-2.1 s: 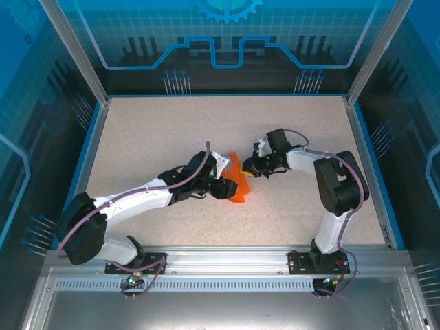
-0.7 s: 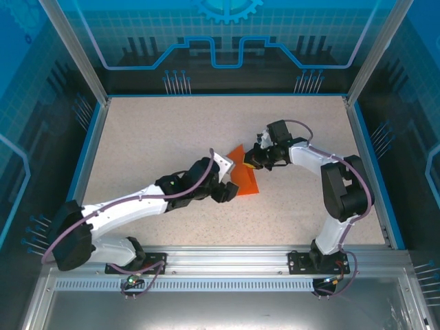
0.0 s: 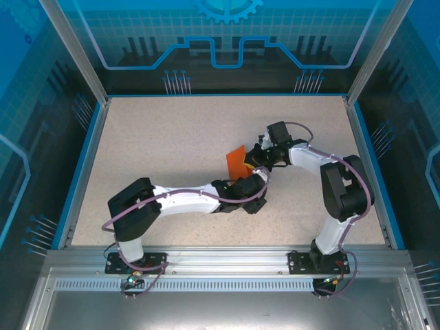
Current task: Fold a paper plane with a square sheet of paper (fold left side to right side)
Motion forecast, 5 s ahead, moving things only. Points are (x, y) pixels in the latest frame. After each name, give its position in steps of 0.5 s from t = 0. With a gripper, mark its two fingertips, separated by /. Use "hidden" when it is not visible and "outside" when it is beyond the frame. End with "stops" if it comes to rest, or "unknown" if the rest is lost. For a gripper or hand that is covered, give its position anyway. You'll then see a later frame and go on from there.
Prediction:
robot's left gripper: (245, 187)/(259, 200) (246, 183)/(253, 190) (250, 187)/(250, 187) (243, 185)/(243, 185) (240, 184)/(240, 184) (237, 182)/(237, 182) (230, 177)/(230, 177) stops
robot's right gripper: (244, 163)/(245, 164) (243, 164)/(244, 164) (243, 165)/(244, 165) (243, 165)/(244, 166) (238, 160)/(246, 166) (245, 164)/(253, 171) (247, 174)/(250, 176) (248, 188)/(250, 189) stops

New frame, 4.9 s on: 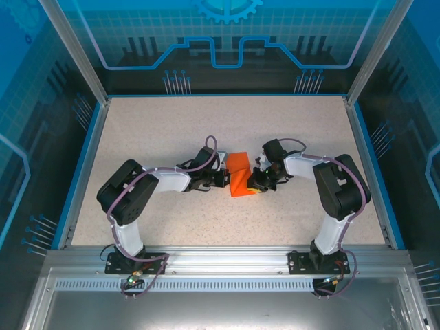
robot's left gripper: (228, 179)/(228, 179) (228, 180)/(228, 180) (228, 179)/(228, 179) (229, 179)/(229, 179) (229, 179)/(229, 179) (229, 179)/(229, 179) (229, 179)/(229, 179) (229, 179)/(229, 179) (228, 176)/(231, 176) (239, 185)/(239, 185) (240, 191)/(240, 191)
robot's right gripper: (248, 189)/(250, 190) (248, 189)/(250, 190) (248, 189)/(250, 190) (248, 188)/(249, 189) (241, 175)/(242, 176) (233, 175)/(235, 176) (236, 178)/(238, 178) (239, 179)/(241, 180) stops

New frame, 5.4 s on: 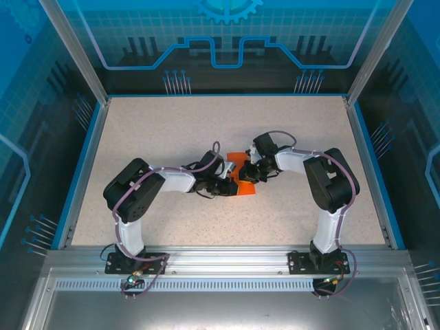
robot's right gripper: (239, 180)/(241, 181) (239, 180)/(241, 181) (239, 181)/(240, 181) (236, 182)/(238, 182) (238, 183)/(239, 183) (244, 178)/(246, 178) (255, 169)/(256, 170) (249, 176)/(250, 176) (242, 176)/(244, 177) stops

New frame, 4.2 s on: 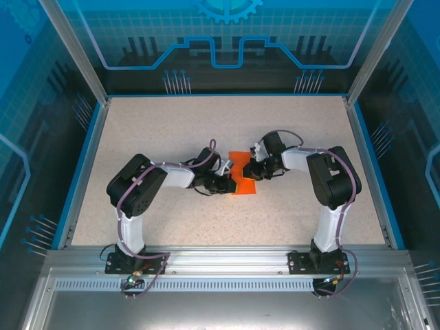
orange paper sheet: (242, 173) (242, 173) (242, 173) (243, 174) (243, 174) (243, 174) (243, 174) (242, 174) (241, 166) (240, 140) (230, 136)
robot's left gripper: (236, 191)/(236, 191) (241, 185)/(241, 185) (239, 190)/(239, 190) (236, 193)/(236, 193) (227, 198)/(227, 198) (229, 180)/(236, 179) (236, 178)/(236, 178) (233, 179)/(233, 179) (222, 175)/(230, 173) (220, 153)/(229, 150) (226, 145)/(227, 144)
robot's right gripper: (243, 177)/(244, 177) (243, 177)/(244, 177) (243, 177)/(244, 178) (243, 178)/(245, 179) (242, 178)/(244, 179) (250, 169)/(261, 172) (249, 172)/(260, 176) (243, 175)/(251, 179) (241, 171)/(241, 171) (240, 139)/(240, 139) (230, 140)/(231, 141)

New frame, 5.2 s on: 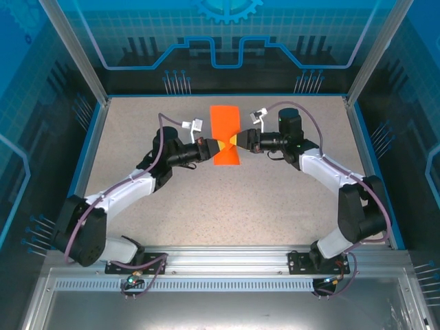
orange paper sheet: (225, 135) (224, 148) (221, 172) (224, 177) (229, 178) (230, 178) stops
robot's left gripper: (224, 146)/(224, 146) (222, 161)/(222, 161) (217, 177)/(217, 177) (226, 185)/(229, 186) (230, 185)/(241, 187) (216, 170)/(228, 167) (214, 178)/(224, 173) (214, 179)/(224, 174) (218, 182)/(225, 178) (221, 181)/(223, 180) (221, 182)/(222, 182)
robot's right gripper: (231, 141)/(234, 143) (269, 145)/(291, 148) (285, 154)/(309, 158) (282, 159)/(306, 163) (276, 162)/(298, 167) (246, 166)/(263, 168) (229, 162)/(242, 164) (228, 162)/(242, 164) (230, 162)/(242, 163) (230, 162)/(242, 164) (235, 166)/(249, 165)

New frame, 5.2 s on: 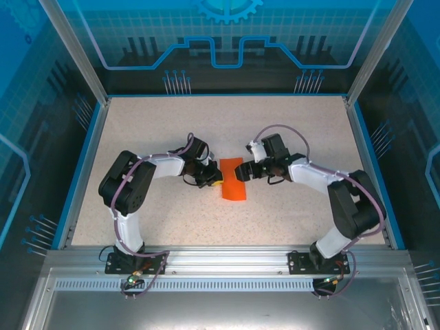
robot's left gripper: (222, 182)/(222, 182) (224, 182)/(224, 182) (224, 182)/(224, 182) (223, 182)/(224, 182) (223, 183)/(223, 183) (219, 174)/(223, 173) (231, 171)/(232, 171) stops
robot's right gripper: (237, 173)/(251, 169) (221, 205)/(233, 190) (223, 200)/(231, 189) (225, 197)/(228, 193) (227, 194)/(227, 194) (227, 194)/(227, 194) (228, 196)/(228, 196) (235, 190)/(235, 190) (239, 186)/(239, 186) stops

